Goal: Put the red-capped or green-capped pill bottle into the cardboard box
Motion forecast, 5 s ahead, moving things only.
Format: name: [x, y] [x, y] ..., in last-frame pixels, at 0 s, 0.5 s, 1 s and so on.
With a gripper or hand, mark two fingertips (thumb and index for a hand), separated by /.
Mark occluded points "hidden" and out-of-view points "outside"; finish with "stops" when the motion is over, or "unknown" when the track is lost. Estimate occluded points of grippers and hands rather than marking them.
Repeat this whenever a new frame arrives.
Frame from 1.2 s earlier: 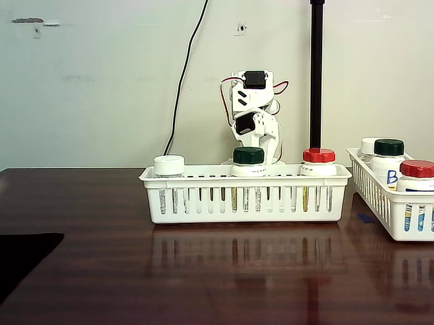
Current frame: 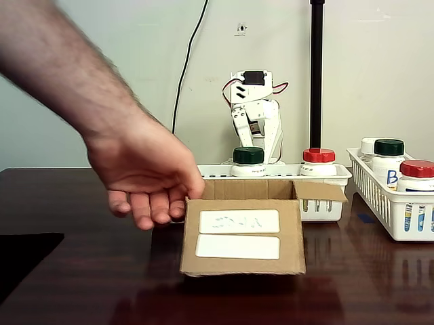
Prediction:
cardboard box labelled JOHN: [240, 227] [254, 227] stops
green-capped pill bottle: [248, 182] [248, 182] [248, 182] [248, 182] [248, 182] [246, 189] [245, 196] [243, 202] stops
red-capped pill bottle: [417, 198] [417, 198] [417, 198] [417, 198] [417, 198] [417, 198] [418, 197] [418, 197] [417, 173] [394, 111] [358, 111]
white robot gripper: [256, 167]/[266, 165] [254, 157]/[266, 155] [257, 124]/[286, 121] [298, 112]/[344, 107] [374, 149]/[416, 142] [384, 164]/[422, 156] [395, 179]/[428, 170] [406, 194]/[433, 184] [408, 167]/[433, 157] [382, 103]/[418, 100] [342, 103]/[383, 102]
human hand: [196, 197]/[178, 215] [193, 179]/[144, 194] outside outside [122, 96]/[107, 118] [159, 126]/[157, 134] [196, 156]/[208, 150] [233, 186]/[258, 166] outside outside outside

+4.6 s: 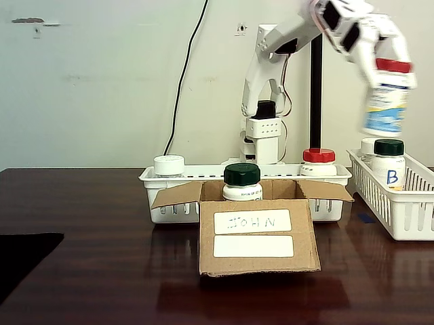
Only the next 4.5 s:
cardboard box labelled JOHN: [254, 227] [254, 227] [254, 227] [254, 227] [256, 226] [246, 224] [98, 219] hidden hidden hidden
green-capped pill bottle: [243, 202] [242, 202] [242, 202] [241, 202] [241, 203] [231, 200] hidden hidden hidden hidden
red-capped pill bottle: [388, 97] [351, 115] [313, 132] [276, 150] [276, 180] [270, 196] [117, 191] hidden hidden hidden
white robot gripper: [375, 88]/[414, 87] [333, 107]/[376, 105] [292, 126]/[338, 123] [250, 146]/[300, 142] [253, 144]/[303, 140] [253, 123]/[300, 119] [273, 106]/[296, 104] [287, 120]/[297, 119] [285, 143]/[293, 142] [277, 164]/[288, 164]

